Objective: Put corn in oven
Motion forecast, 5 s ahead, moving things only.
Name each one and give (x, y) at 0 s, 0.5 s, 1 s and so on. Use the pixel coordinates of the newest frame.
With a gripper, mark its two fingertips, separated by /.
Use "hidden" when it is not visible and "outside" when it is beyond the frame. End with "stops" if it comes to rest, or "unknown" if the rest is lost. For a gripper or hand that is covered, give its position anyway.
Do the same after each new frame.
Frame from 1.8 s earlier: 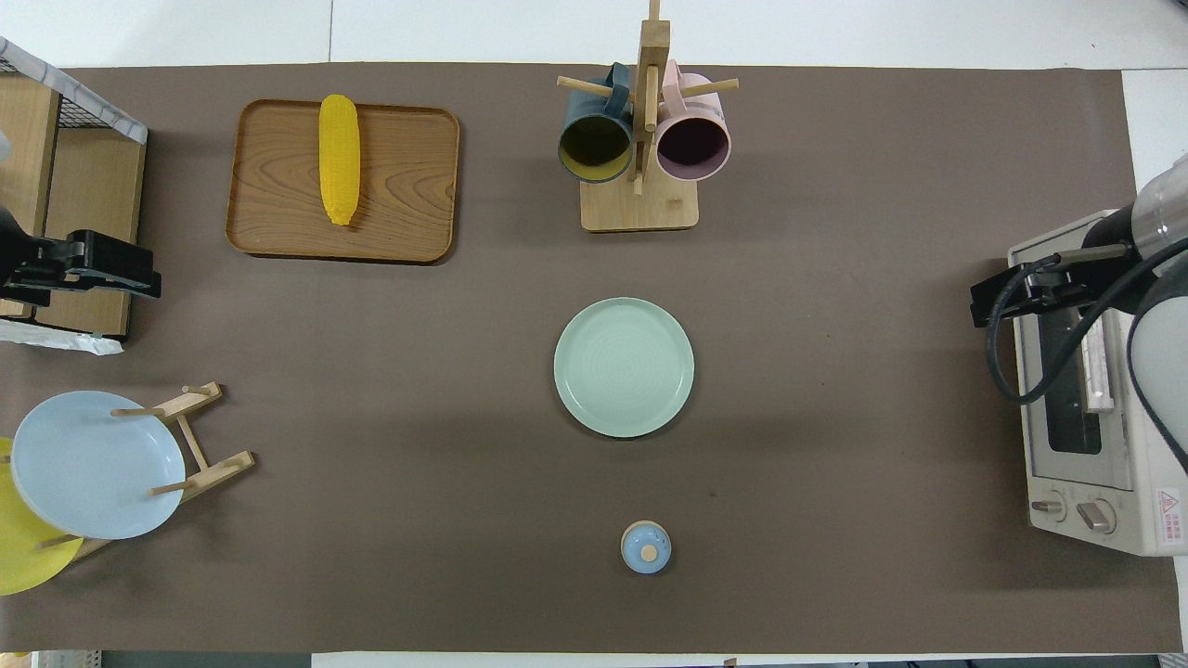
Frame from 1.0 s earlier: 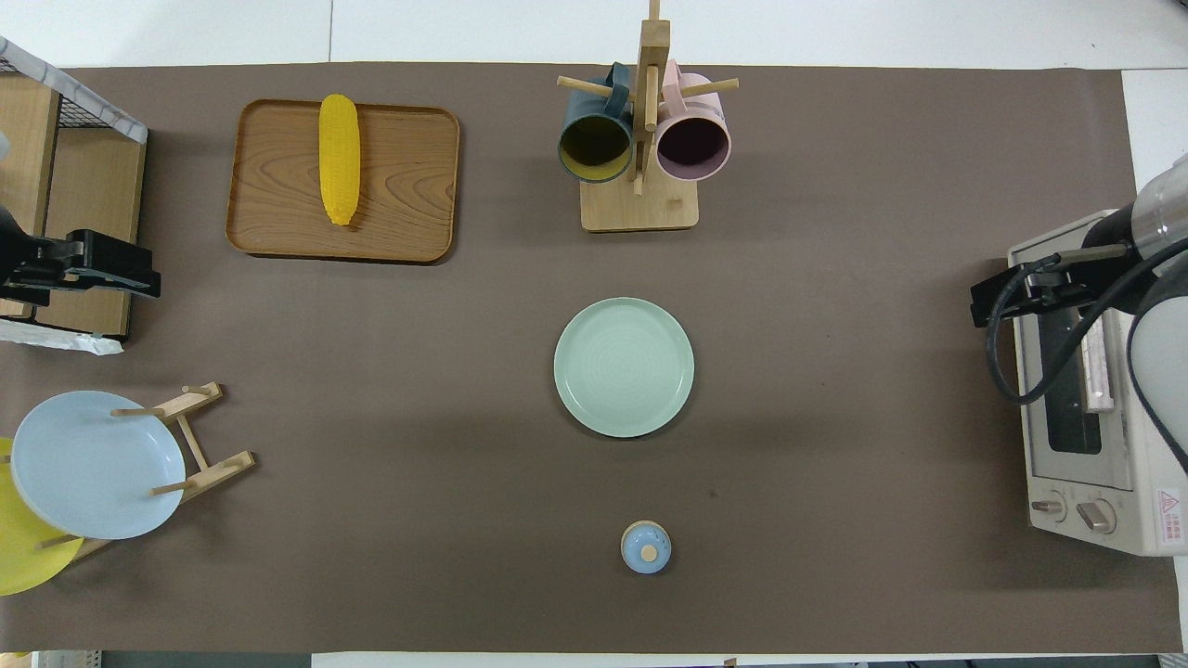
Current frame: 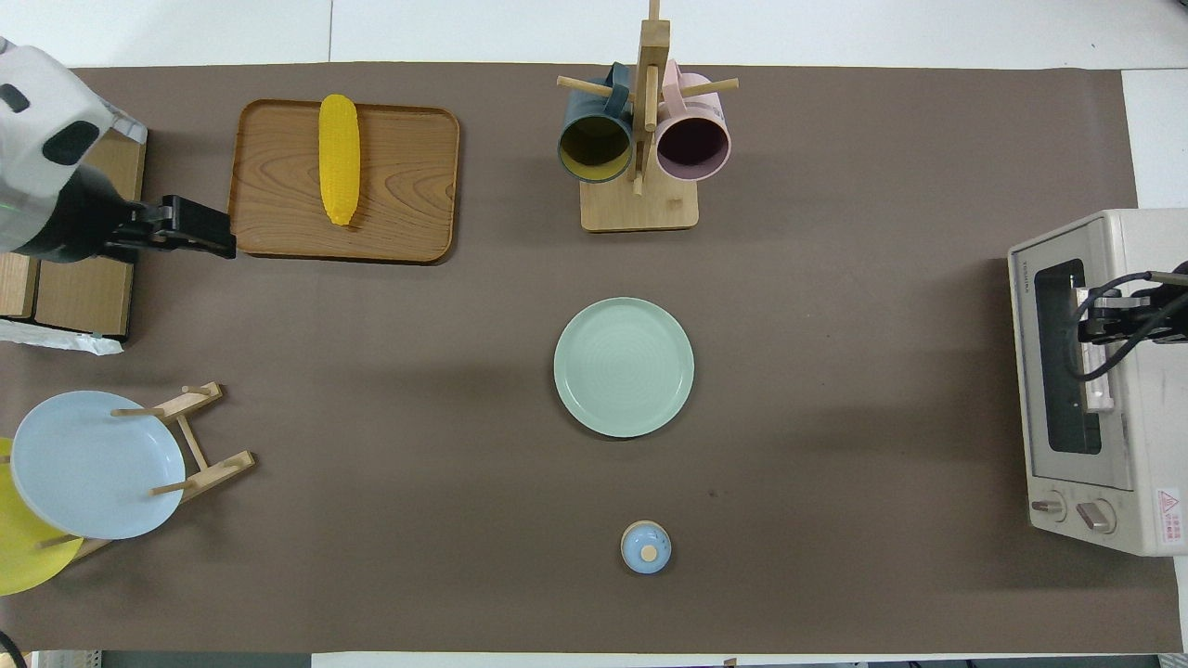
yellow corn cob: (340, 160) (340, 160) (340, 160) (340, 160) (340, 160) (337, 160) (334, 153) (363, 186) (452, 288) (564, 392) (611, 389)
toaster oven door with glass window: (1069, 353) (1069, 353) (1069, 353) (1069, 353) (1068, 353) (1050, 354) (1019, 356) (991, 359) (973, 361) (964, 363) (963, 364)
robot's left gripper: (230, 242)/(138, 247) (298, 215)/(218, 216) (349, 175)/(279, 176) (350, 145)/(285, 145) (361, 150)/(299, 149) (356, 151)/(313, 150) (355, 146)/(319, 145) (366, 156)/(326, 159) (471, 275)/(426, 280) (590, 375)/(547, 379) (638, 380)/(598, 382)
robot's right gripper: (1094, 333)/(1084, 332) (1099, 334)/(1098, 334) (1096, 341)/(1095, 341) (1090, 352)/(1089, 352) (1087, 352)/(1087, 352) (1046, 353)/(1045, 353) (986, 355)/(986, 356) (935, 355)/(934, 355) (901, 352)/(901, 352) (891, 355)/(890, 355) (873, 358)/(873, 358)

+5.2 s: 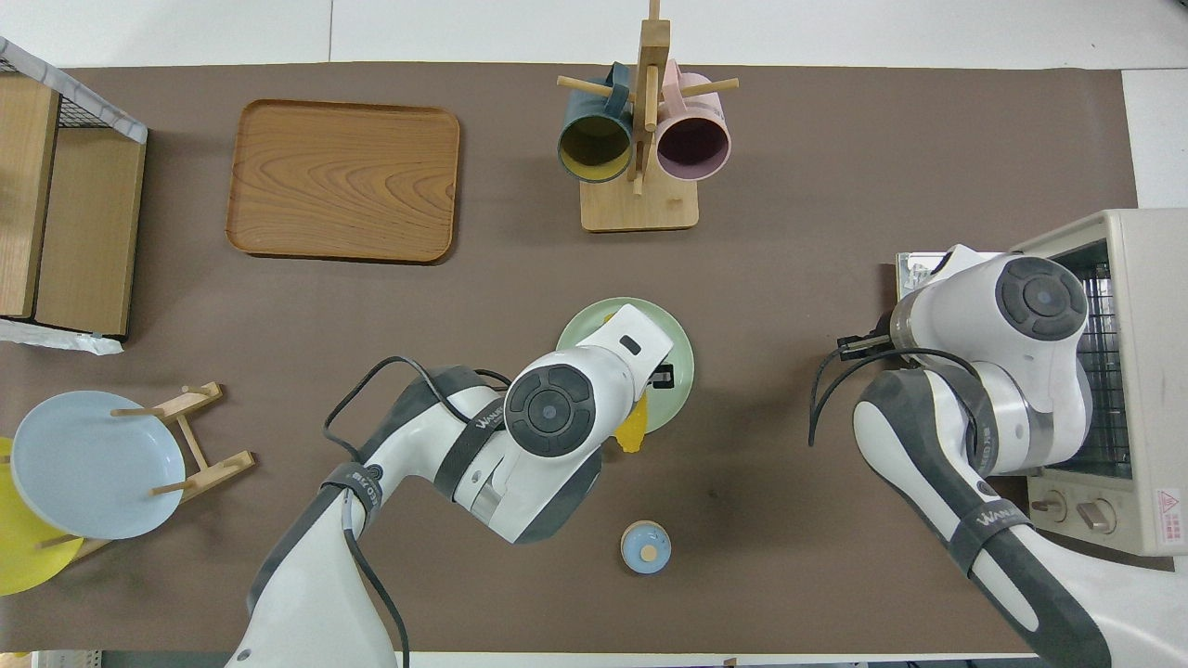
yellow corn cob: (629, 380) (631, 375) (631, 370) (626, 366) (626, 366) (626, 366) (626, 366) (655, 353) (744, 319) (865, 312) (1017, 328)
light green plate: (624, 367) (624, 367) (624, 367) (624, 367) (624, 367) (624, 367) (624, 367) (648, 355) (738, 323) (875, 313) (1017, 323)
robot's left gripper: (646, 365)/(607, 367) (651, 360)/(610, 362) (648, 358)/(580, 362) (524, 312)/(450, 323) (278, 277)/(194, 293) (185, 304)/(85, 321) (184, 297)/(83, 315) (179, 295)/(79, 309) stops
robot's right gripper: (863, 348)/(862, 348) (888, 317)/(841, 322) (915, 323)/(836, 332) (778, 336)/(699, 340) (602, 359)/(529, 361) (570, 359)/(527, 364) (562, 380)/(549, 382) (581, 367)/(578, 368) (651, 351)/(650, 352) (791, 315)/(789, 315) (928, 317)/(925, 317)

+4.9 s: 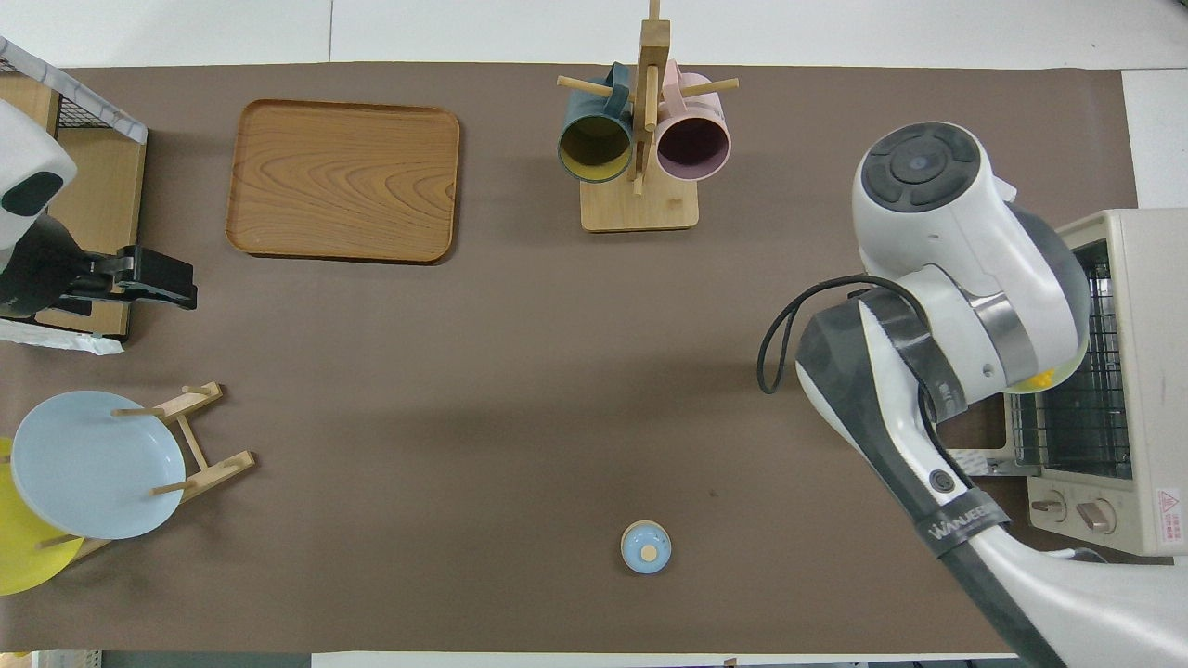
yellow corn cob: (1015, 325) (1026, 340) hidden hidden hidden hidden hidden (1068, 365) (1064, 364) (1064, 364) (1086, 362)
light green plate: (1017, 323) hidden hidden hidden hidden hidden hidden (1068, 362) (1066, 362) (1066, 362) (1081, 362)
robot's right gripper: (915, 317)/(912, 318) (928, 329)/(925, 329) (967, 340)/(964, 340) (1011, 354)/(1009, 354) (1005, 367)/(989, 368) (1012, 361)/(978, 364) (932, 351)/(925, 351) (859, 363)/(859, 363) (874, 362)/(873, 362) (894, 361)/(893, 361) (916, 358)/(915, 358)

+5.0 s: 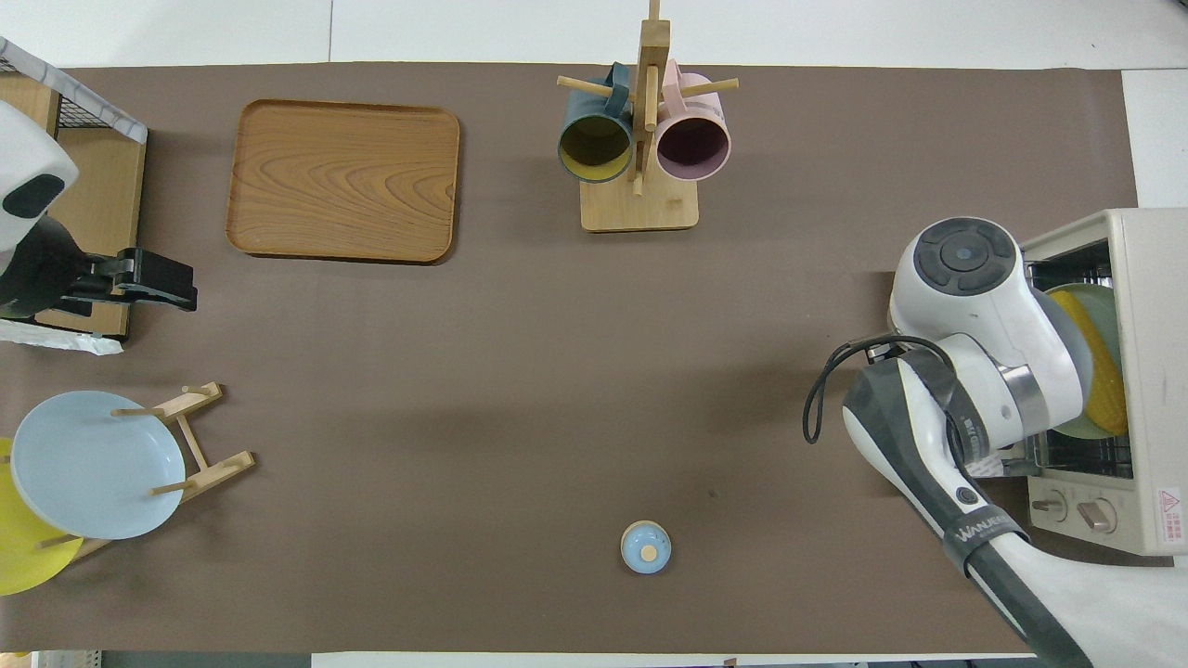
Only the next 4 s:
light green plate: (1082, 362) hidden hidden hidden (1121, 362) stops
toaster oven door with glass window: (971, 362) (1051, 354) (1069, 353) stops
robot's right gripper: (921, 357)/(920, 357) (1057, 349)/(1056, 349) (1092, 351)/(1091, 351) (1114, 346)/(1078, 353) (1165, 311)/(1065, 331) (1136, 305)/(1036, 323) (1134, 298)/(1031, 314) stops

